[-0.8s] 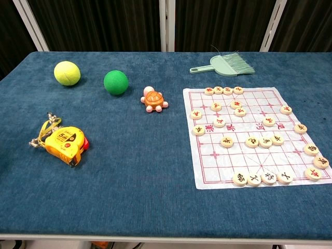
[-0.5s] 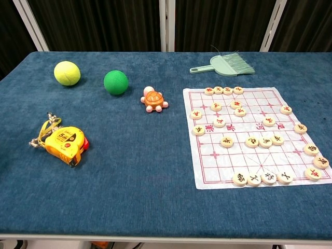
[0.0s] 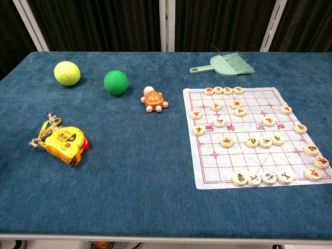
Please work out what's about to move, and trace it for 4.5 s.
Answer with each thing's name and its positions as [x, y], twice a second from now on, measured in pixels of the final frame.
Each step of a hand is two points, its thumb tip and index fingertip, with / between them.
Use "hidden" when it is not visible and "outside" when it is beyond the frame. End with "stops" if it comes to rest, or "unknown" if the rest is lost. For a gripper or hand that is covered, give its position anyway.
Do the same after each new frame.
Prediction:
round wooden chess piece with black horse character: [265, 142] [265, 142] [265, 142] [265, 142] [265, 141] [274, 124] [276, 115] [274, 117] stops
five-fingered robot hand: outside [316, 142]/[289, 90] [284, 145]/[261, 109] [269, 148]/[257, 127] [266, 148]/[257, 135] [274, 131]/[267, 119] [276, 122]/[269, 111] [274, 124]/[268, 113] [272, 126]/[259, 103] outside

